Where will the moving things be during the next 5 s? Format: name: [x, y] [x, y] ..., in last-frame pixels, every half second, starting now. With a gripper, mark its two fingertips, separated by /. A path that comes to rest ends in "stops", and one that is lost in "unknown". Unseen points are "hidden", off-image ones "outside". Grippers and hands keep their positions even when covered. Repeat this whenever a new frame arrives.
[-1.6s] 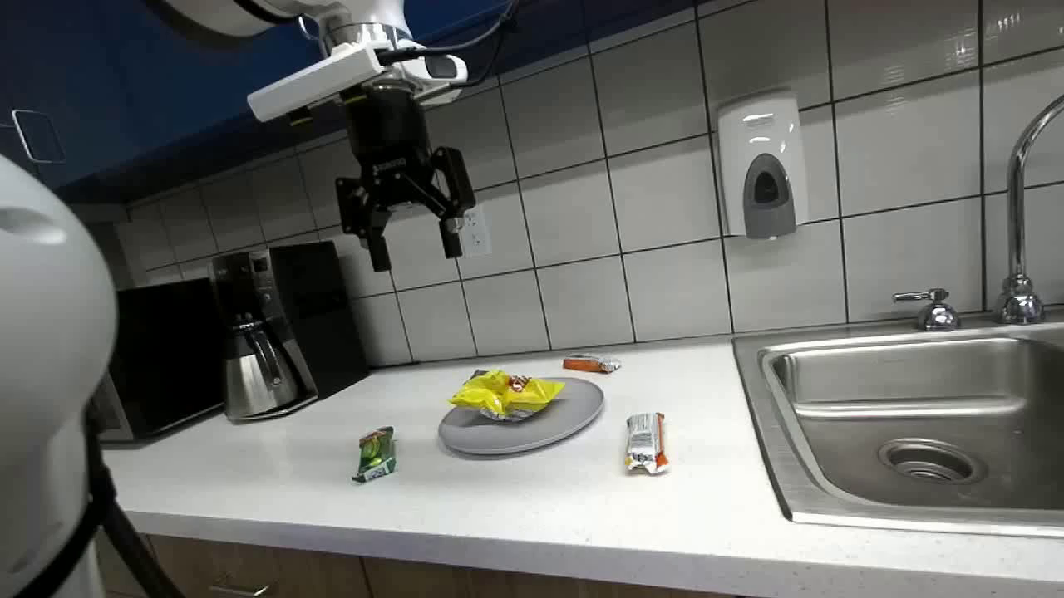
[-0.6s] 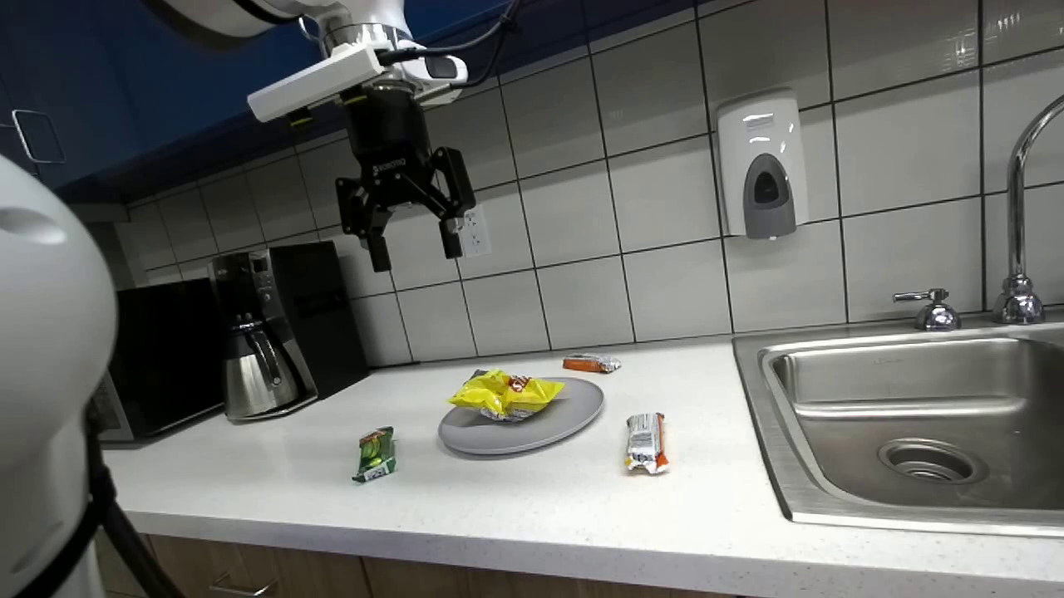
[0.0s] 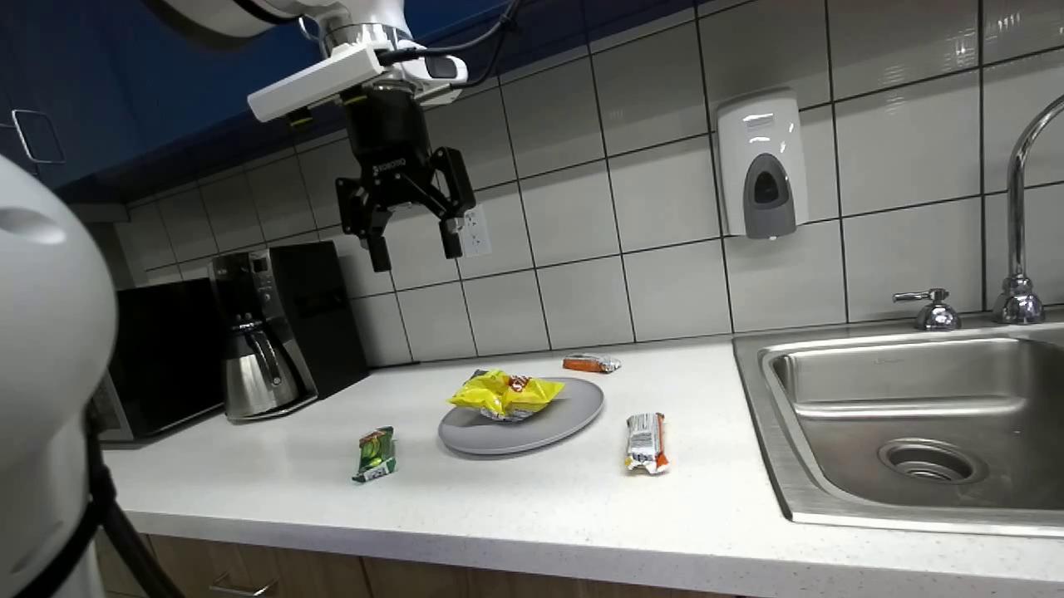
gripper: [456, 257]/[387, 270] [456, 257]/[387, 270] [450, 268]/[385, 282] [438, 292]/[387, 305] [449, 314]/[412, 320] [468, 333]/[444, 331] [482, 356]/[466, 347] [506, 362]/[492, 350] [511, 369]/[500, 356] [507, 374]/[497, 362] [498, 377]/[487, 366]

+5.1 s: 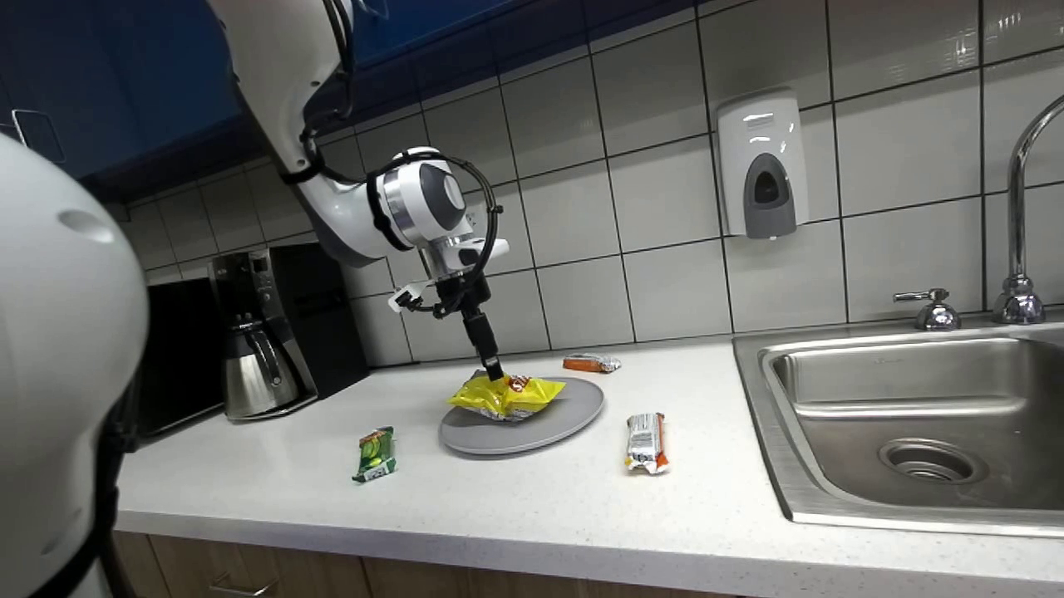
yellow chip bag: [507, 395] [507, 396] [507, 397] [507, 397] [513, 389] [544, 368] [592, 350] [633, 336] [651, 348] [669, 360] [682, 373]
gripper: [498, 377]/[488, 366] [505, 378]/[495, 366] [506, 383]/[501, 377] [506, 381]/[506, 381] [509, 375]/[509, 375] [536, 354]/[536, 354] [592, 330]/[592, 330] [632, 316]/[632, 316] [655, 323]/[654, 323] [666, 340]/[666, 340] [680, 359]/[680, 359]

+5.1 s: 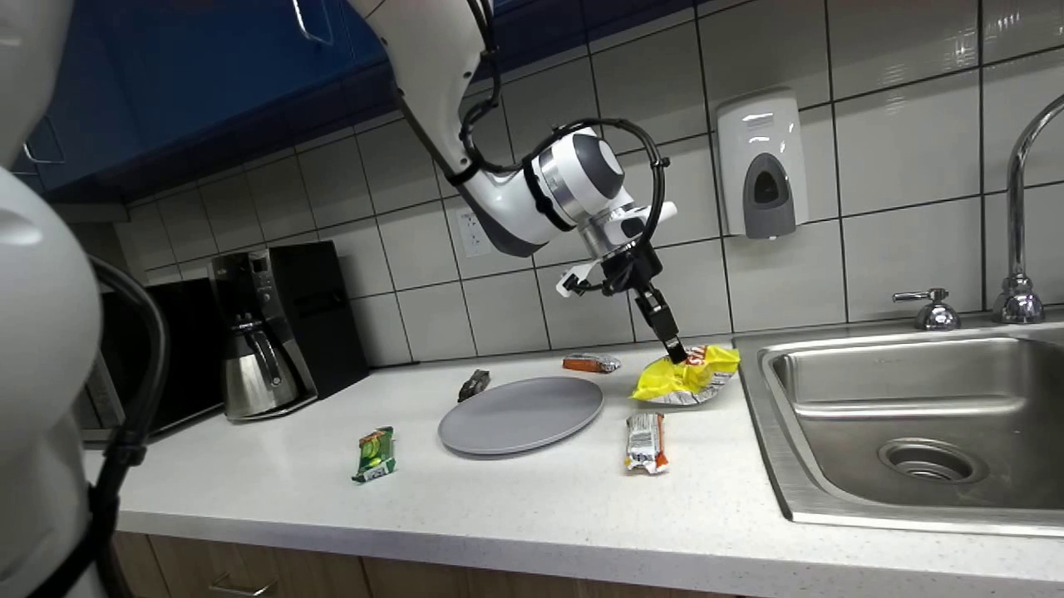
gripper: [681, 361]/[681, 361] [679, 360]/[674, 356] [656, 330]/[642, 323] [638, 309]/[618, 310] [626, 305]/[602, 311] [626, 306]/[601, 313] [622, 309]/[597, 315] [634, 327]/[608, 331] [651, 340]/[609, 344] [668, 375]/[609, 380] [677, 408]/[612, 413]

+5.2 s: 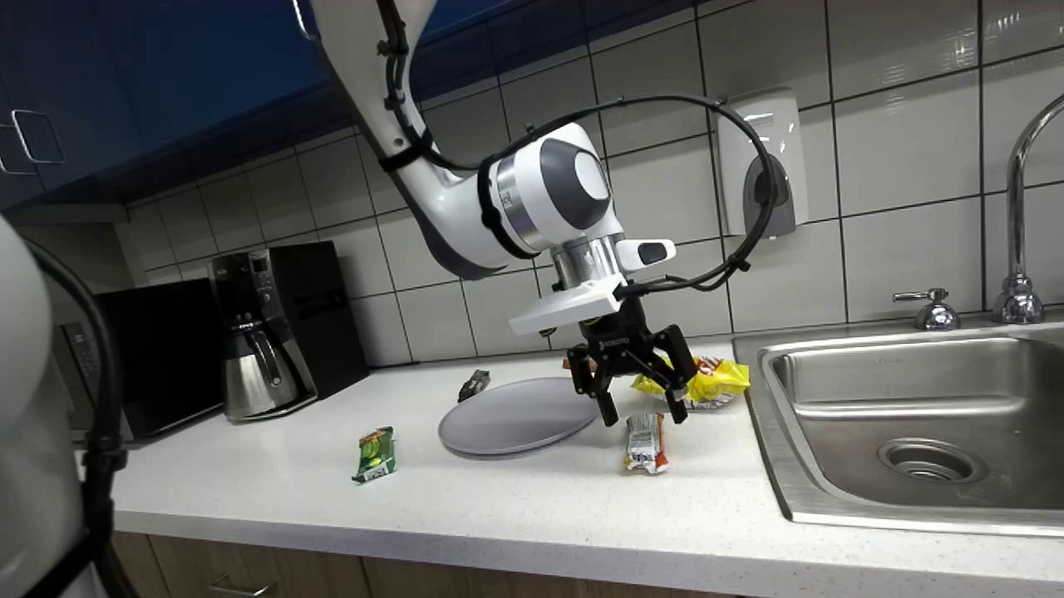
white and orange snack bar: [645, 444] [645, 444] [645, 444] [645, 444] [645, 444] [648, 444] [638, 434] [627, 423] [608, 414] [581, 409] [574, 406]
gripper: [680, 420]/[614, 425] [685, 429]/[619, 434] [685, 429]/[619, 433] [683, 428]/[616, 434] [685, 438]/[614, 444] [687, 440]/[628, 447] [676, 446]/[642, 450] [665, 435]/[632, 439] [626, 415]/[596, 420] [593, 412]/[565, 416] [589, 411]/[561, 414]

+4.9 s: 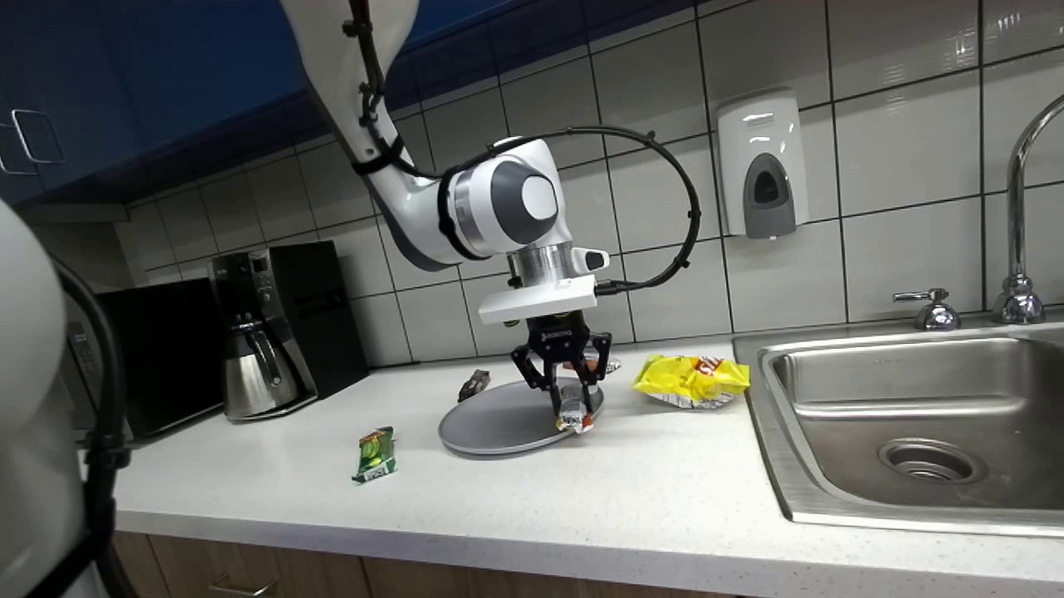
white and orange snack bar: [574, 407] [577, 402] [577, 397] [573, 393] [566, 394] [554, 412] [549, 427] stops
round gray plate: [522, 415] [510, 423] [497, 434] stops
gripper: [589, 410]/[561, 414] [594, 406]/[567, 410] [593, 401]/[567, 405] [589, 395]/[563, 399] [584, 396]/[557, 400] [568, 414]/[541, 418] [574, 418]/[528, 426] [581, 404]/[521, 414] [595, 381]/[536, 392] [619, 367]/[562, 380] [652, 359]/[597, 374]

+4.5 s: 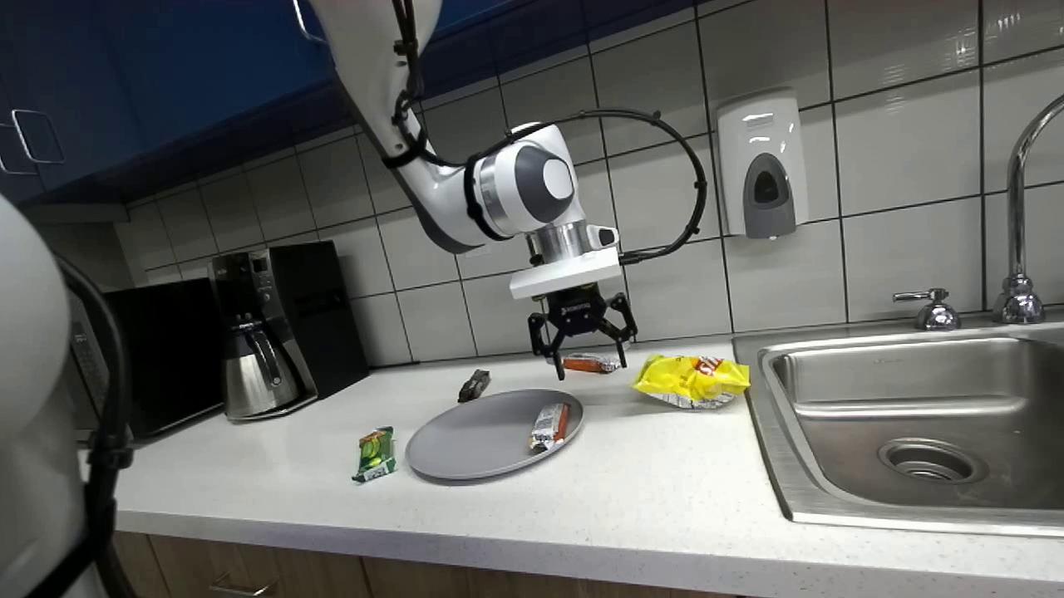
gripper: [621, 367]/[564, 379] [654, 358]/[599, 374] [656, 360]/[602, 376] [656, 360]/[602, 376] [655, 359]/[601, 374] [641, 348]/[592, 365] [638, 349]/[595, 368] [634, 350]/[597, 370] [626, 350]/[592, 369] [618, 351]/[585, 370] [610, 353]/[578, 371]

